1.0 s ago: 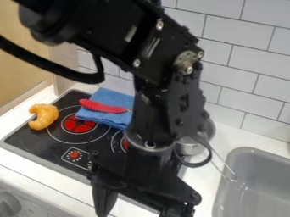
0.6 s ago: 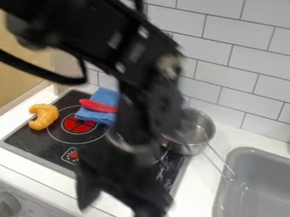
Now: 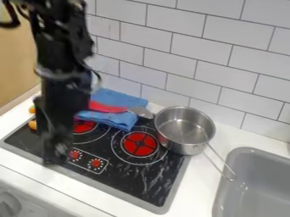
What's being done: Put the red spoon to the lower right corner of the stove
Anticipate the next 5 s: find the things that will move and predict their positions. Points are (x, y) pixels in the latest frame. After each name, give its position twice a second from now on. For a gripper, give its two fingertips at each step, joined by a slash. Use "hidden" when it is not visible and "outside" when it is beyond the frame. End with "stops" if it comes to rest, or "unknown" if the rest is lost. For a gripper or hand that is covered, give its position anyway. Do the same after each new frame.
red-handled spoon: (117, 109) (117, 109) (117, 109) (117, 109) (117, 109) (116, 108) (112, 107) (101, 107) (91, 107) (92, 133) (115, 177)
black robot gripper: (42, 139)/(54, 164) (71, 108)/(79, 123) (82, 106)/(86, 119) (92, 105)/(94, 115) (94, 105)/(95, 114) (94, 106)/(95, 113) (88, 106)/(89, 113) (74, 105)/(75, 113) (60, 104)/(62, 112) (57, 125)/(60, 136) (77, 163)/(80, 177)

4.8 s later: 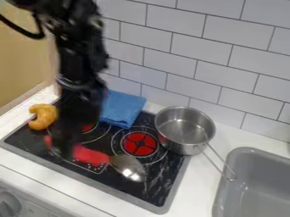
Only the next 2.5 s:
red-handled spoon: (97, 159) (136, 196) (148, 194) (157, 193) stops
black robot gripper: (59, 146)/(63, 159) (98, 181)/(99, 195) (112, 182)/(111, 195) (124, 180)/(121, 196) (113, 147)/(113, 165) (71, 115)/(82, 138)

